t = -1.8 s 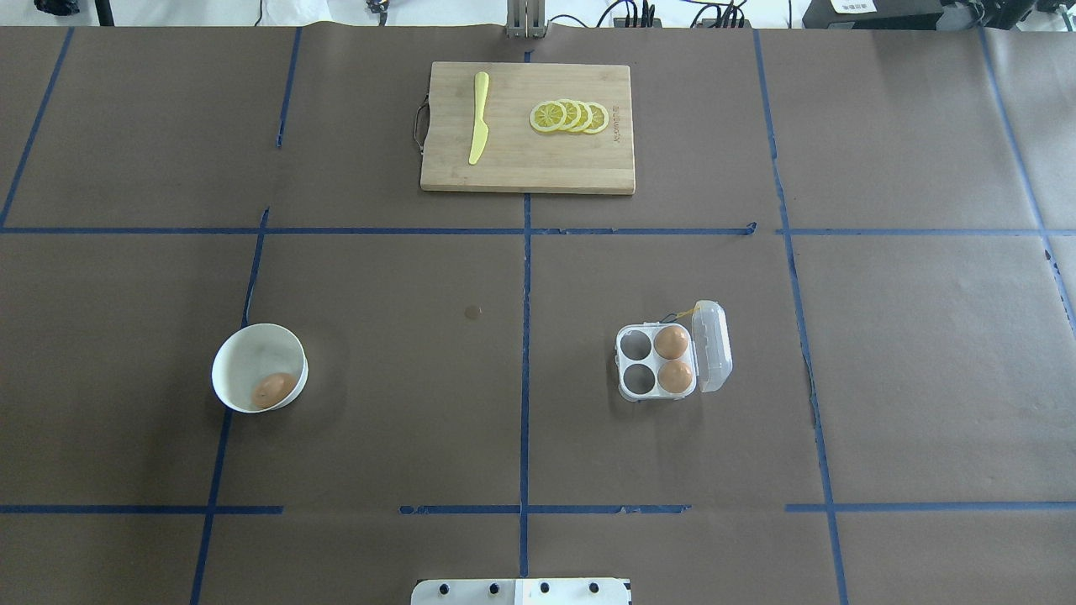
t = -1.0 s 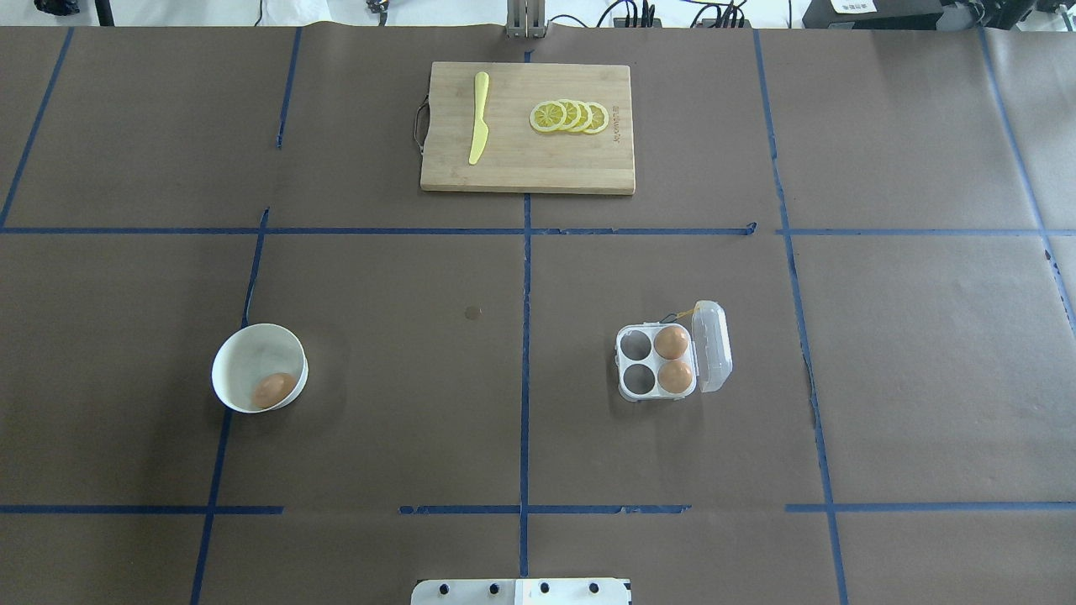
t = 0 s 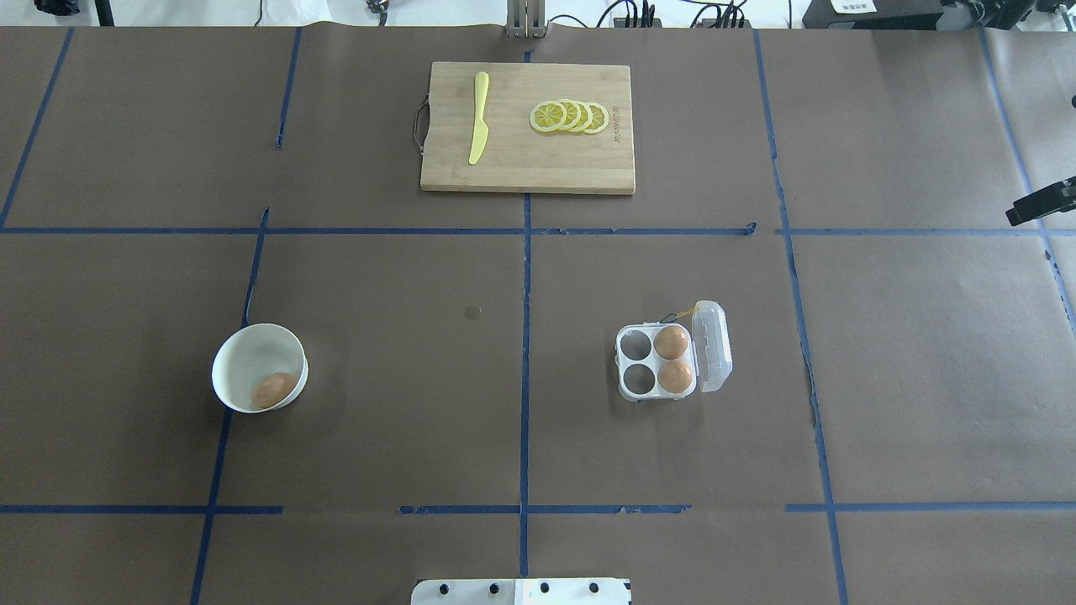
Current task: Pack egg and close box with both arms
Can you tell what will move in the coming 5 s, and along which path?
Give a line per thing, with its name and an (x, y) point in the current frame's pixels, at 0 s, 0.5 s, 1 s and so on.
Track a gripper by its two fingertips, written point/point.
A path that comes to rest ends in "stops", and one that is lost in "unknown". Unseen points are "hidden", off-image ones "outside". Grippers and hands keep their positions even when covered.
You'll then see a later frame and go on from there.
brown egg: (272, 390) (272, 390) (272, 390) (272, 390) (272, 390) (272, 390) (272, 390) (274, 386) (270, 383) (255, 357) (290, 281)
robot's left gripper: outside outside/(27, 157) (140, 202)/(169, 234) (221, 275)/(259, 300) (264, 336)/(283, 353) (267, 367)/(290, 392) (281, 380)/(302, 404) (292, 383)/(313, 407) (295, 386)/(312, 406) (289, 370)/(305, 391) (285, 290)/(298, 315)
robot's right gripper: (1015, 218)/outside (1011, 218)/(1074, 198) (1013, 221)/(1074, 201) (1015, 223)/outside (1017, 224)/outside (1019, 226)/outside (1023, 231)/outside stops

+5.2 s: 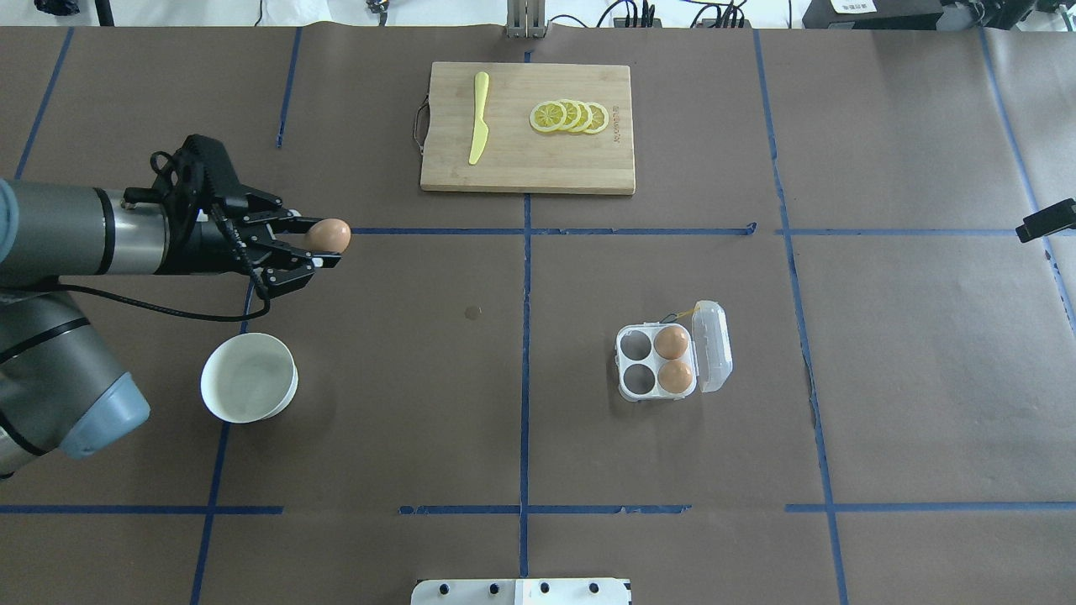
brown egg: (328, 237) (466, 248) (582, 323) (633, 347) (650, 350) (651, 350) (648, 349) (635, 344) stops
robot's left gripper: (340, 249)/(353, 276) (466, 238)/(478, 269) (578, 313)/(595, 342) (630, 338)/(647, 367) (648, 339)/(665, 368) (648, 340)/(666, 368) (647, 338)/(667, 370) (641, 333)/(669, 378) (637, 327)/(670, 379) (616, 311)/(660, 357) (512, 263)/(557, 307)

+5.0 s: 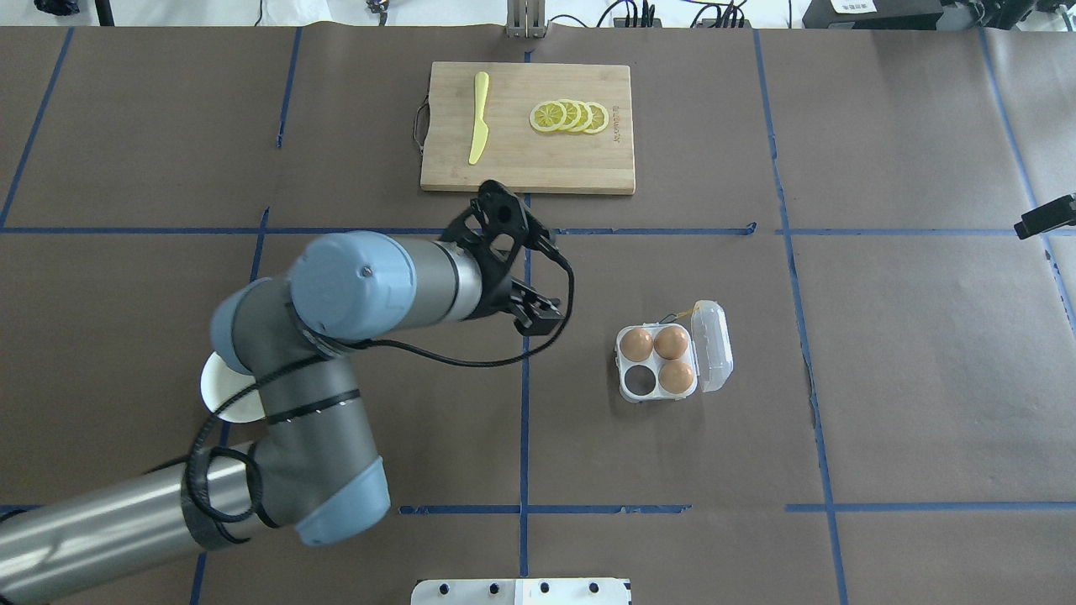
robot's left gripper: (520, 267)/(566, 311) (313, 164)/(359, 209) (100, 169)/(154, 198) outside/(5, 226) outside outside outside outside outside outside outside
robot's right gripper: (1024, 230)/outside (1021, 228)/outside (1013, 230)/(1034, 225) (953, 276)/(953, 276) (839, 342)/(839, 342) (720, 340)/(721, 340) (659, 325)/(659, 325) (730, 298)/(730, 298) (907, 247)/(908, 247) outside outside

